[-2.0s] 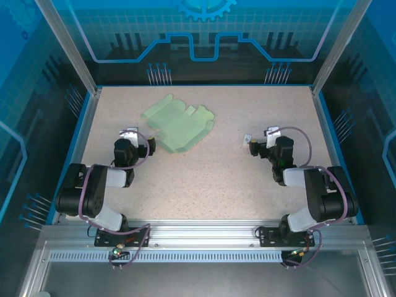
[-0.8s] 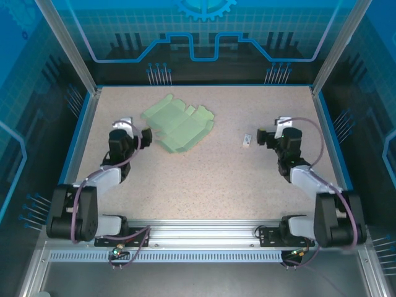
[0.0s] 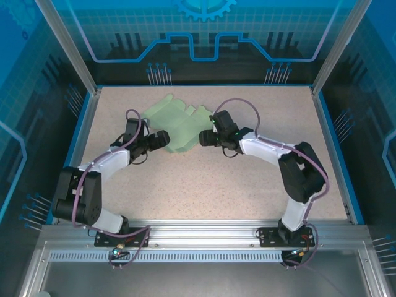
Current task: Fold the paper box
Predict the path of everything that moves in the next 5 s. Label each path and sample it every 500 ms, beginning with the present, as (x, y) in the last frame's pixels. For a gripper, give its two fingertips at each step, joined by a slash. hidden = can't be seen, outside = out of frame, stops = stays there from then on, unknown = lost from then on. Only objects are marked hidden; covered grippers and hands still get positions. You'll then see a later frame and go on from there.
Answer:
light green paper box: (179, 124) (179, 124) (177, 126) (178, 128) (201, 128) (205, 141) (204, 146) (201, 148) stops
robot's left gripper: (150, 144)/(166, 138) (152, 143)/(168, 137) (152, 141)/(167, 136) (152, 137)/(166, 133) (169, 111)/(182, 116) (189, 101)/(197, 116) (197, 115)/(197, 116) (194, 122)/(194, 122) stops
robot's right gripper: (203, 138)/(216, 137) (200, 139)/(210, 140) (200, 133)/(206, 134) (202, 126)/(202, 126) (227, 106)/(227, 106) (224, 117)/(224, 117) (221, 119)/(222, 118) (221, 123)/(225, 114) (225, 134)/(230, 124) (220, 132)/(222, 128) (221, 128)/(222, 125)

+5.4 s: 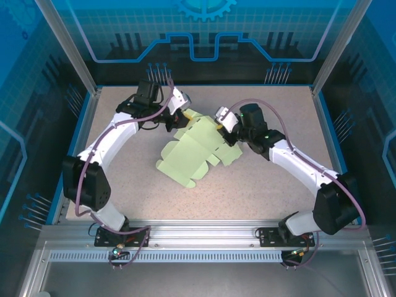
light green paper box: (199, 147) (201, 148) (203, 148) (204, 148) (203, 147) (203, 146) (205, 144) (207, 144) (207, 149) stops
robot's left gripper: (191, 119)/(192, 121) (189, 116)/(191, 119) (181, 119)/(187, 125) (187, 120)/(190, 124) (190, 119)/(190, 120) (188, 118)/(188, 119) (181, 115)/(186, 117) (181, 125)/(188, 127) (203, 148)/(209, 150) (206, 152)/(208, 153) (207, 153)/(208, 153)
robot's right gripper: (219, 127)/(219, 127) (221, 130)/(221, 130) (221, 131)/(221, 130) (223, 129)/(223, 129) (224, 126)/(224, 125) (222, 123)/(222, 123) (226, 125)/(226, 125) (230, 130)/(230, 130) (230, 133)/(230, 133) stops

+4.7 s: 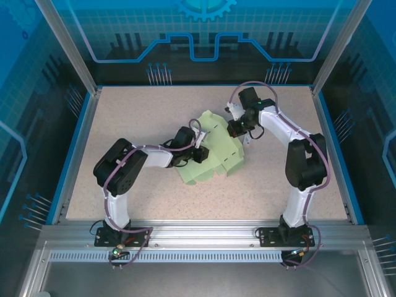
light green paper box: (207, 148) (205, 149) (203, 150) (200, 152) (205, 150) (205, 148) (205, 146) (205, 145) (204, 147) (202, 147) (198, 143)
robot's left gripper: (206, 152)/(208, 153) (207, 152)/(208, 153) (207, 153)/(208, 153) (207, 153)/(208, 153) (202, 151)/(207, 152) (185, 138)/(192, 138) (187, 134)/(195, 138) (186, 125)/(195, 128) (188, 129)/(194, 131) (194, 136)/(199, 139) (197, 138)/(203, 141)
robot's right gripper: (230, 134)/(230, 133) (227, 133)/(227, 133) (219, 134)/(219, 134) (210, 138)/(210, 138) (218, 131)/(218, 131) (217, 128)/(217, 128) (223, 123)/(223, 123) (220, 127)/(220, 127) (219, 128)/(219, 128) (218, 128)/(218, 127) (216, 125)/(216, 125)

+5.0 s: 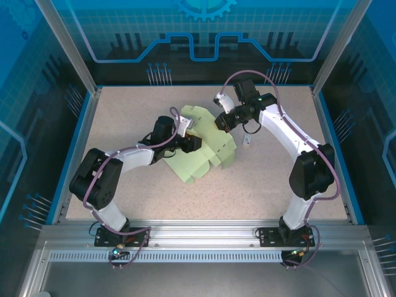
light green paper box: (198, 143) (201, 148) (199, 150) (199, 150) (199, 150) (197, 148) (196, 147) (201, 153) (205, 160) stops
robot's left gripper: (197, 138)/(203, 141) (189, 128)/(196, 132) (191, 117)/(198, 121) (194, 115)/(200, 118) (189, 115)/(196, 118) (198, 119)/(202, 122) (203, 126)/(207, 130) (177, 115)/(186, 121) (174, 122)/(183, 129) (174, 121)/(182, 130) (179, 129)/(186, 138)
robot's right gripper: (216, 126)/(216, 125) (218, 129)/(218, 129) (216, 131)/(216, 131) (216, 131)/(216, 131) (215, 131)/(215, 131) (214, 130)/(214, 130) (213, 128)/(213, 128) (215, 132)/(215, 132) (213, 136)/(213, 136) stops

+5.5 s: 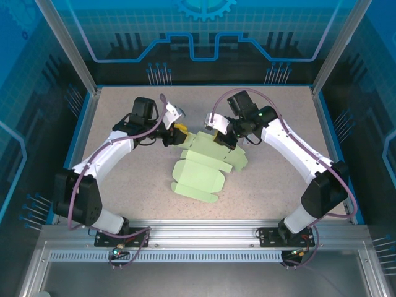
light green paper box: (207, 164) (206, 163) (206, 161) (209, 163) (211, 161) (211, 161) (211, 156) (212, 160) stops
robot's left gripper: (186, 130)/(189, 136) (186, 131)/(189, 138) (185, 136)/(188, 141) (185, 140)/(188, 146) (181, 141)/(186, 145) (169, 133)/(175, 134) (173, 131)/(179, 130) (188, 136)/(192, 136) (189, 142)/(194, 144) (193, 139)/(197, 141) (194, 141)/(199, 145)
robot's right gripper: (215, 140)/(215, 140) (214, 138)/(214, 138) (214, 136)/(214, 136) (215, 134)/(215, 134) (215, 135)/(215, 135) (214, 135)/(214, 135) (212, 132)/(212, 131) (214, 134)/(214, 134) stops

